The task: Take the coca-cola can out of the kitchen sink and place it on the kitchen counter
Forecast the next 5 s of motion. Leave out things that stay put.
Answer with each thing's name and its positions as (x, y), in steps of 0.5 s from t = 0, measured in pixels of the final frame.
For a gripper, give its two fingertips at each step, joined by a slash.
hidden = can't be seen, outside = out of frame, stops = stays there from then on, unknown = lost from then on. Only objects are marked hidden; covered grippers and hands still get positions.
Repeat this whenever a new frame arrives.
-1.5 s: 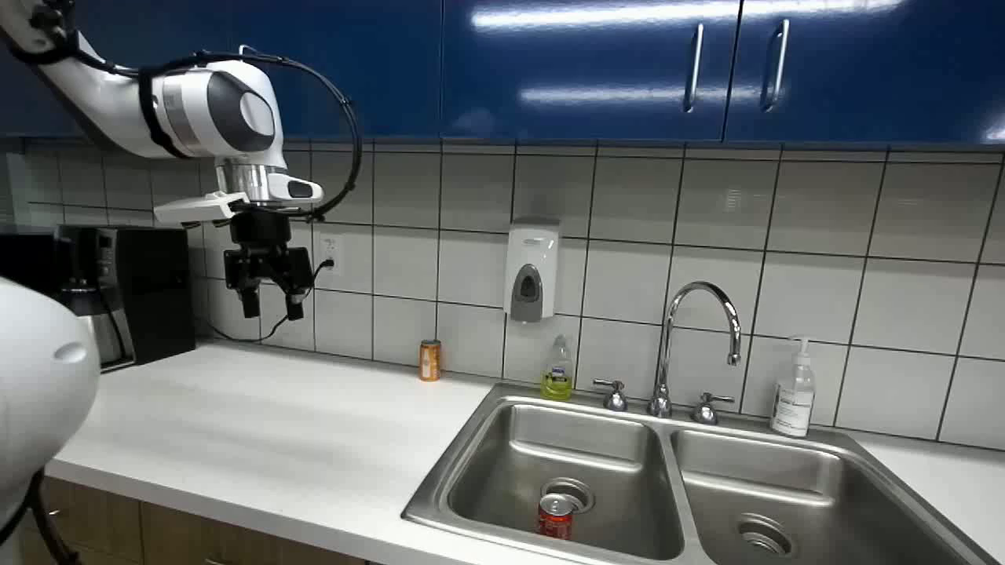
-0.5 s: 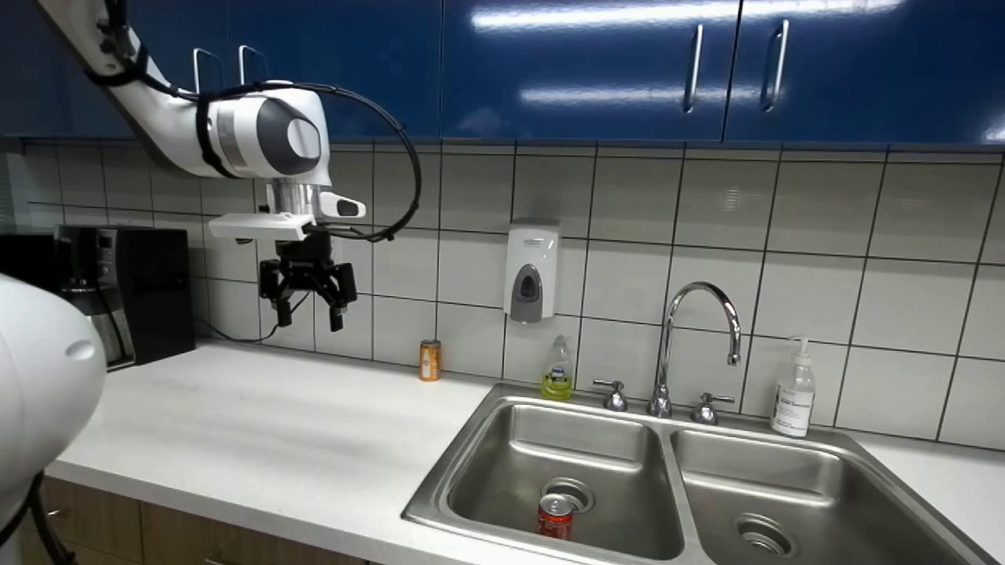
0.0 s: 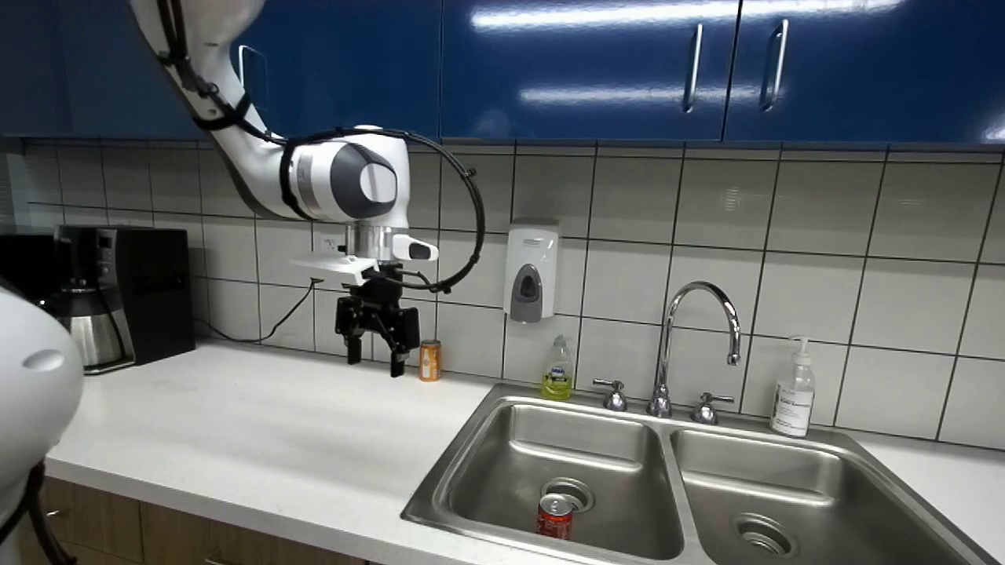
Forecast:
gripper: (398, 375)/(355, 364) (451, 422)/(415, 403) (489, 464)/(457, 439) (504, 477)/(472, 451) (505, 478)/(472, 453) (532, 495)/(496, 470) (556, 515)/(517, 492) (566, 528)/(527, 505) (570, 532)/(533, 507) stops

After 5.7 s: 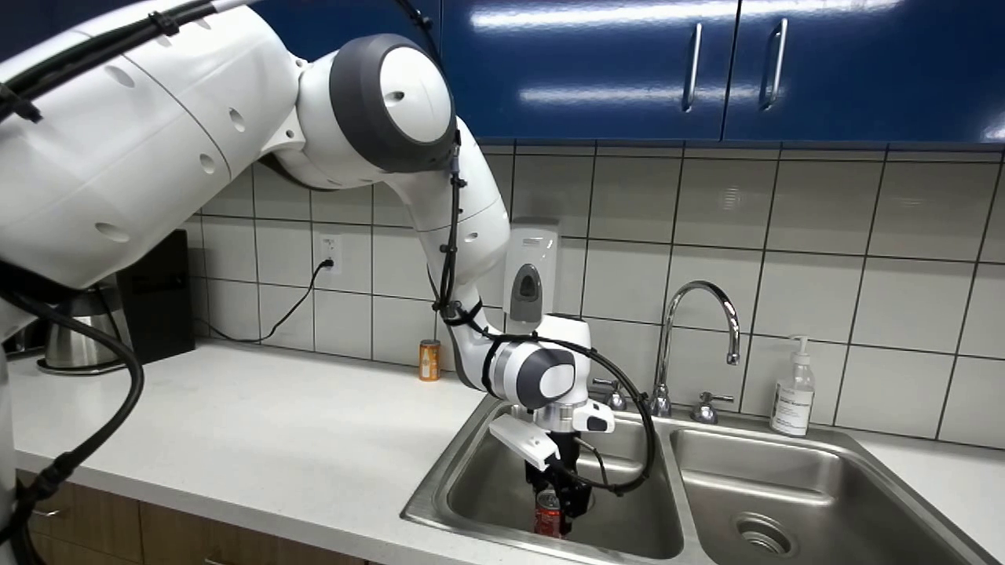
red Coca-Cola can: (550, 523) (544, 510) (539, 496) (526, 470) (508, 434) (468, 407) (406, 396) (366, 403) (350, 414) (343, 425) (343, 425)
gripper: (566, 532)/(541, 514) (565, 531)/(541, 513) (558, 509)/(534, 492) (549, 468)/(525, 453) (538, 429)/(512, 419) (484, 401)/(457, 395) (421, 391)/(393, 388) (378, 395)/(348, 394) (362, 410)/(331, 410) (360, 417)/(329, 417) (368, 410)/(322, 410)

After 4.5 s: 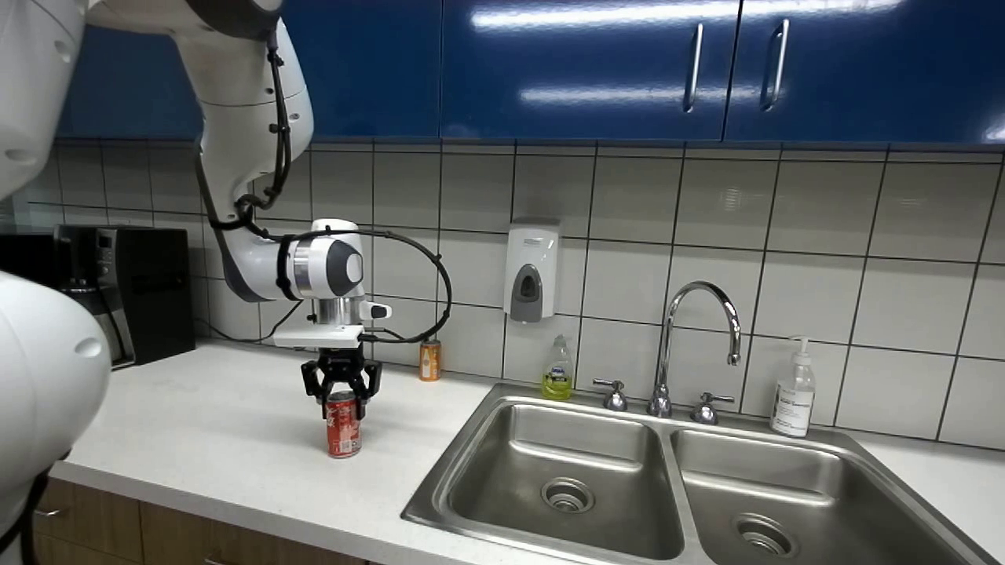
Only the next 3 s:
gripper: (360, 417)/(329, 417) (368, 409)/(322, 409) (374, 382)/(328, 383) (379, 369)/(333, 369) (376, 381)/(327, 380) (372, 397)/(323, 393) (374, 408)/(325, 401)

